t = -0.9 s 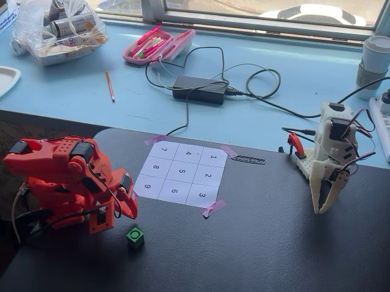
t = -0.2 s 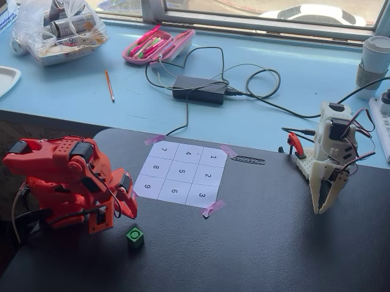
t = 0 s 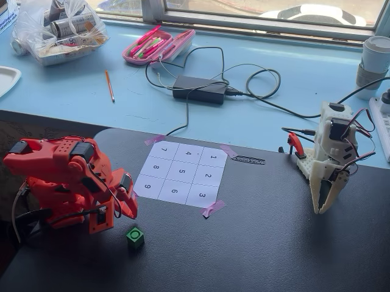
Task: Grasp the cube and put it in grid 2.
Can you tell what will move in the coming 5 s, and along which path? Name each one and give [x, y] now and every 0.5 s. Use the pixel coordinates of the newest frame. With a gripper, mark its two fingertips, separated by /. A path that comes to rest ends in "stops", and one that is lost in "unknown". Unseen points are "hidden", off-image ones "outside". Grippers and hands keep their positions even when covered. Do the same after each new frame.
green cube: [135, 238] [135, 238] [135, 238] [135, 238] [135, 238] [135, 239] [131, 232] [130, 229] [132, 228] [138, 224] [161, 205]
left red gripper: [135, 219]/[132, 218] [135, 219]/[132, 218] [135, 217]/[132, 217] [149, 212]/[130, 214] [147, 229]/[121, 225] [143, 243]/[117, 233] [130, 238]/[119, 235] [140, 234]/[122, 232] [144, 230]/[124, 230] [146, 225]/[130, 226] [167, 206]/[155, 207]

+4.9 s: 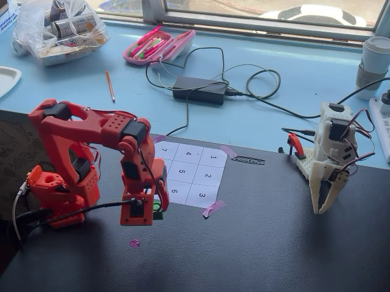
green cube: [157, 210] [178, 185] [197, 165] [201, 170] [200, 171] stops
left red gripper: [165, 210]/[150, 212] [179, 186]/[178, 187] [191, 167]/[202, 166] [196, 171]/[207, 170] [195, 172]/[207, 171] [191, 176]/[206, 174] [197, 163]/[210, 161] [176, 157]/[170, 161] [150, 178]/[135, 185] [135, 216]/[131, 216] [135, 219]/[132, 219]

